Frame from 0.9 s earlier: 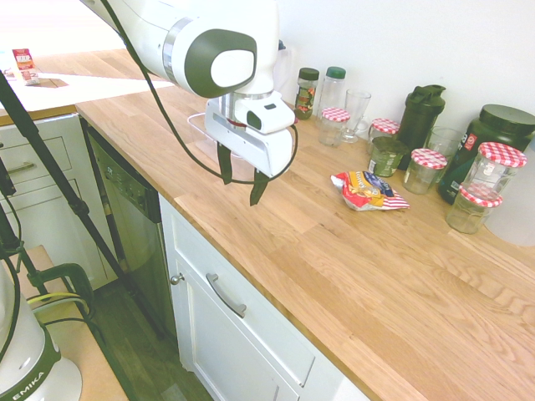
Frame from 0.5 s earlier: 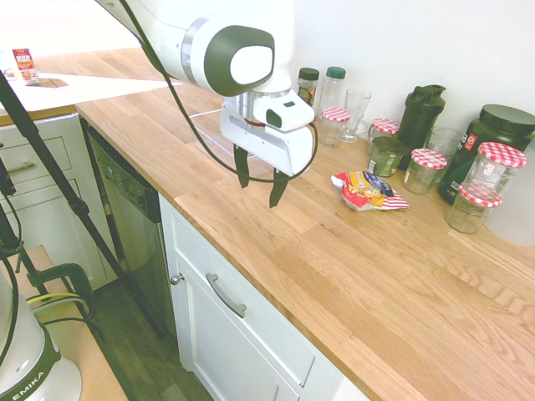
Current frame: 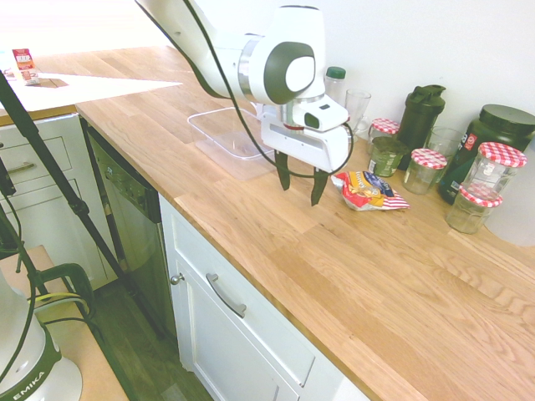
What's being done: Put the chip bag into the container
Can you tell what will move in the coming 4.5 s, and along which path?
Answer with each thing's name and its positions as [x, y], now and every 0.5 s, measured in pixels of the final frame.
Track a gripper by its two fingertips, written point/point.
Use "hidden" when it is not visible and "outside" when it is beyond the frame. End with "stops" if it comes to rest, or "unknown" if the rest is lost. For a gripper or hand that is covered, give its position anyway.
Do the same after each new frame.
colorful chip bag: [368, 191] [368, 191] [368, 191] [368, 191] [368, 190] [368, 188] [359, 173] [319, 135] [269, 135] [237, 135]
gripper: [315, 202]/[288, 187] [349, 167]/[321, 158] [359, 175]/[331, 168] [360, 181]/[333, 174] [360, 184]/[337, 178] [358, 183]/[347, 180] [356, 166]/[356, 166] [297, 108]/[297, 108] [231, 97]/[231, 97] [229, 125]/[229, 125]

